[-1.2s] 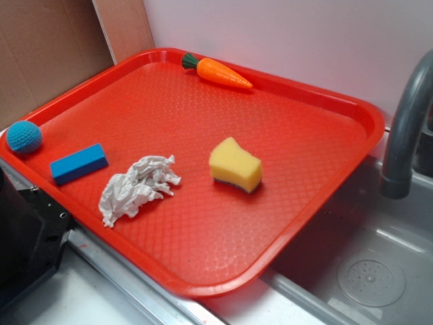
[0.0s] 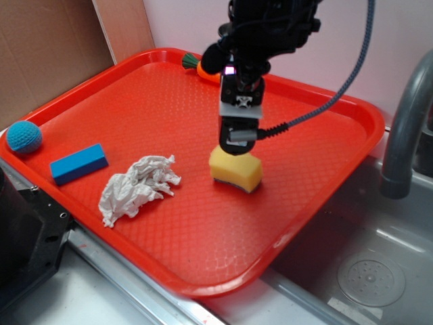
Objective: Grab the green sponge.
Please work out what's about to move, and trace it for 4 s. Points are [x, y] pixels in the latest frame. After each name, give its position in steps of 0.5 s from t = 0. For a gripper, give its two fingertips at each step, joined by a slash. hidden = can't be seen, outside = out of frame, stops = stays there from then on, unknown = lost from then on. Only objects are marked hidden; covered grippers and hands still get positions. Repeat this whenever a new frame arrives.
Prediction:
yellow sponge with green scouring pad: [235, 165] [235, 166] [235, 166] [229, 171] [219, 179] [220, 178] [197, 112] [136, 41] [86, 1]
robot's right gripper: [240, 96]/[244, 140] [241, 96]/[245, 140] [258, 123]/[250, 170] [247, 146]/[237, 190] [226, 183]/[217, 220] [229, 182]/[225, 198] [205, 133]/[208, 143] [139, 21]/[149, 27] outside

